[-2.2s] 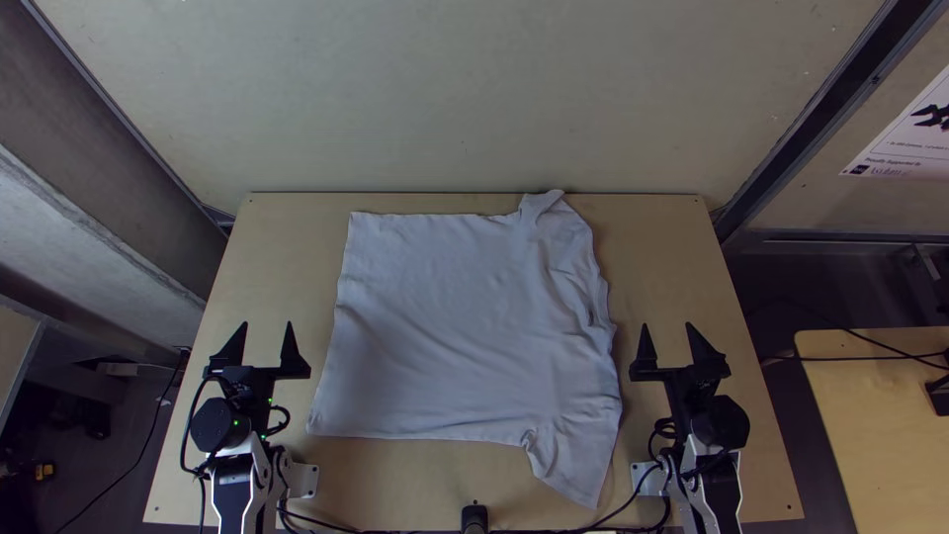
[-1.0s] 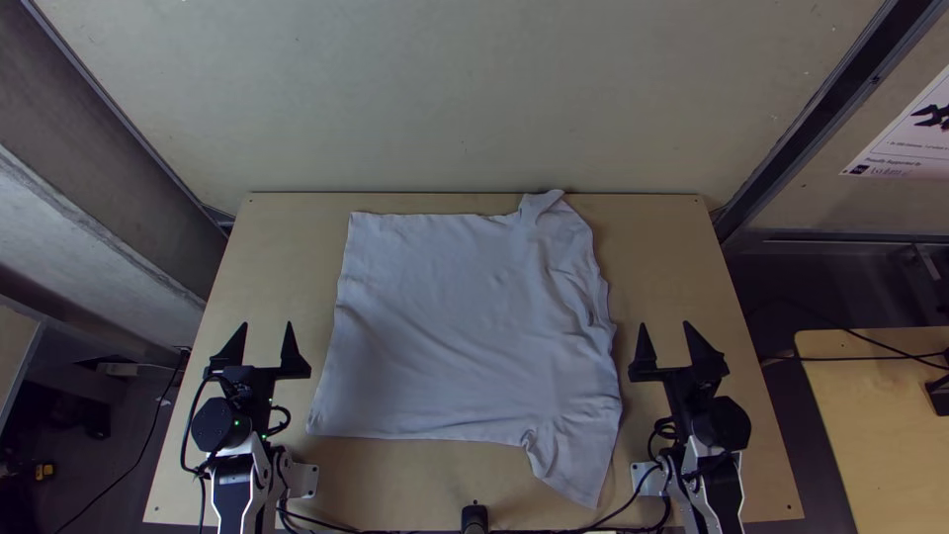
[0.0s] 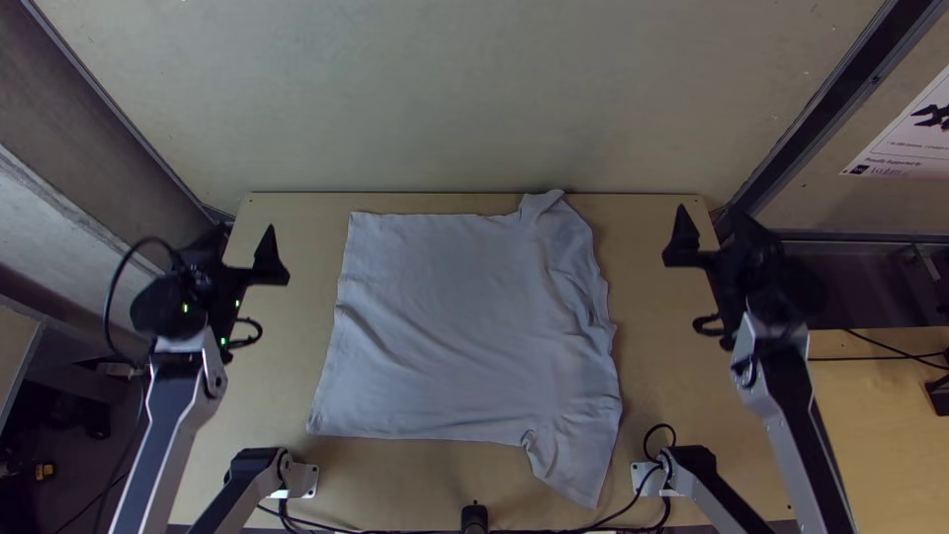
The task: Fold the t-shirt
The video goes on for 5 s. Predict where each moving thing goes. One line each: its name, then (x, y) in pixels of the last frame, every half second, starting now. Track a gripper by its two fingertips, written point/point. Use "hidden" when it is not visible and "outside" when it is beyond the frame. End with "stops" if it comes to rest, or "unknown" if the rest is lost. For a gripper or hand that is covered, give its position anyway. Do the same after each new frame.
robot's left gripper: (228, 222)/(282, 226) (269, 194)/(313, 194) (307, 196)/(344, 193) (324, 206)/(358, 204) (331, 218)/(365, 218) (335, 216)/(369, 217) (331, 208)/(366, 209) (333, 207)/(368, 208) (333, 204)/(369, 204) (323, 197)/(359, 195) (339, 203)/(339, 203)
robot's right gripper: (675, 203)/(730, 204) (644, 164)/(691, 168) (618, 176)/(657, 185) (606, 177)/(642, 188) (601, 175)/(636, 188) (585, 192)/(618, 203) (562, 213)/(594, 221) (561, 212)/(593, 219) (567, 211)/(599, 218) (571, 191)/(602, 200) (577, 181)/(611, 190)

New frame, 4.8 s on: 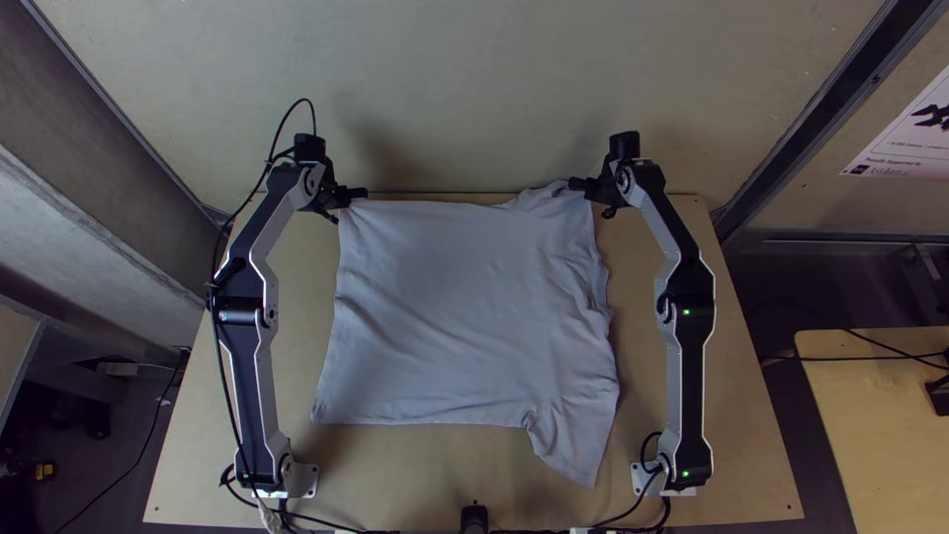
light grey t-shirt: (474, 320) (474, 322) (474, 329) (474, 344) stops
robot's left gripper: (336, 200)/(342, 200) (336, 206)/(336, 206) (324, 221)/(324, 221) (321, 256)/(321, 256) (325, 283)/(325, 283) (308, 287)/(344, 286) (303, 276)/(341, 277) (290, 327)/(329, 331) (288, 381)/(325, 394) (291, 401)/(325, 421) (297, 405)/(328, 429)
robot's right gripper: (573, 188)/(605, 196) (581, 187)/(616, 195) (586, 211)/(623, 217) (592, 248)/(632, 253) (589, 289)/(627, 292) (594, 296)/(631, 299) (614, 287)/(654, 293) (630, 298)/(675, 306) (629, 301)/(677, 307) (626, 316)/(673, 321) (620, 344)/(666, 348)

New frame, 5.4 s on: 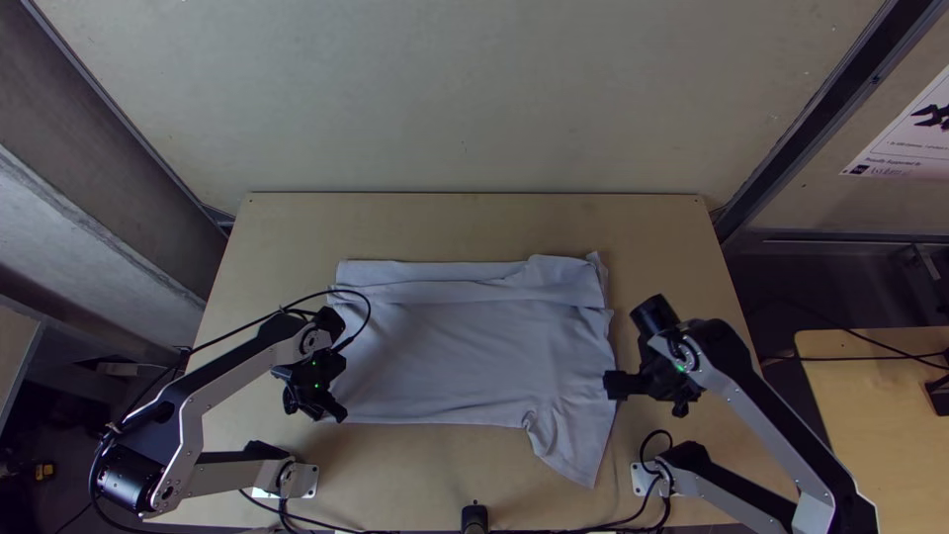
light grey t-shirt: (474, 352) (474, 352) (474, 351) (475, 344) (477, 330) (478, 316) (478, 304) (476, 295) stops
robot's left gripper: (298, 406)/(329, 429) (297, 405)/(329, 427) (296, 403)/(329, 423) (296, 401)/(329, 422) (288, 373)/(323, 389) (285, 340)/(321, 354) (294, 301)/(330, 312) (303, 271)/(337, 281) (310, 273)/(344, 278) (298, 274)/(327, 266) (305, 292)/(324, 277)
robot's right gripper: (611, 395)/(656, 395) (593, 429)/(636, 426) (586, 440)/(628, 436) (581, 438)/(621, 427) (586, 401)/(629, 396) (599, 349)/(642, 350) (592, 303)/(634, 304) (585, 270)/(623, 270) (596, 262)/(633, 262) (640, 217)/(685, 224) (661, 207)/(708, 216)

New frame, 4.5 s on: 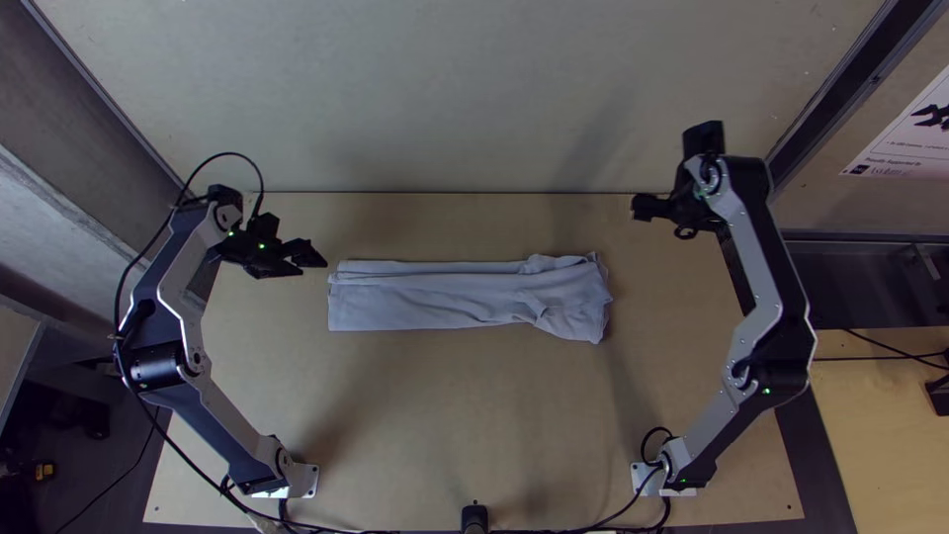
light grey t-shirt: (476, 295) (476, 295) (478, 295) (484, 295) (489, 295) (404, 295) (340, 295) (354, 293) (380, 292) (395, 293) (397, 294)
robot's left gripper: (298, 274)/(327, 266) (305, 292)/(324, 277) (331, 296)/(350, 283) (369, 291)/(396, 285) (366, 297)/(397, 292) (279, 294)/(314, 288) (195, 270)/(239, 277) (259, 238)/(300, 259) (341, 239)/(376, 265) (437, 269)/(472, 282) (461, 274)/(495, 269)
robot's right gripper: (640, 217)/(685, 224) (661, 207)/(708, 216) (660, 215)/(707, 224) (653, 217)/(699, 228) (640, 232)/(685, 242) (638, 233)/(683, 244) (633, 236)/(678, 247) (638, 238)/(683, 250) (647, 245)/(692, 258) (646, 255)/(690, 268) (643, 265)/(687, 278)

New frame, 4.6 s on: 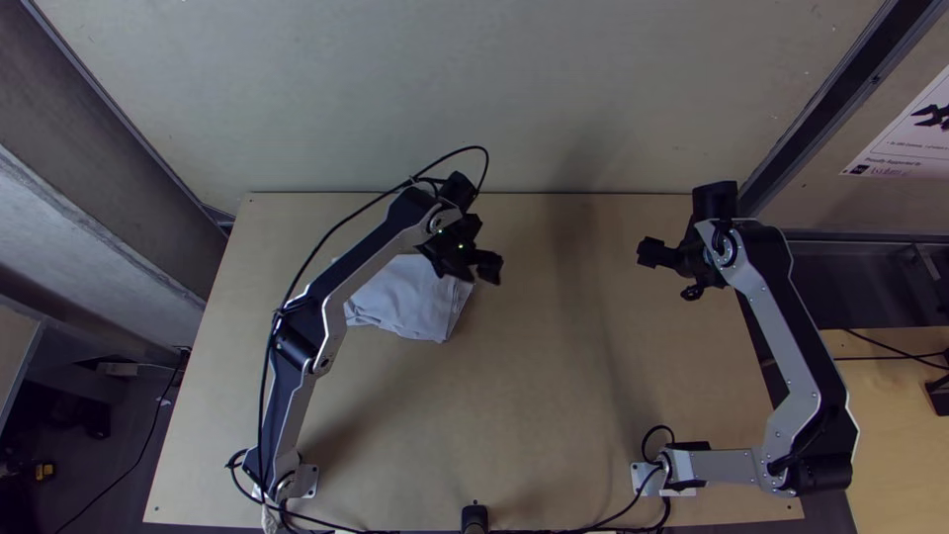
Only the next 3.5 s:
robot's left gripper: (465, 277)/(500, 282) (456, 270)/(491, 267) (376, 200)/(419, 203) (212, 163)/(267, 160) (163, 244)/(225, 238) (173, 301)/(234, 295) (219, 310)/(273, 307) (250, 325)/(297, 324)
robot's right gripper: (645, 258)/(689, 270) (643, 264)/(688, 276) (664, 203)/(715, 207) (748, 127)/(819, 136) (786, 232)/(866, 239) (729, 298)/(797, 302) (643, 318)/(693, 314) (630, 324)/(678, 319)

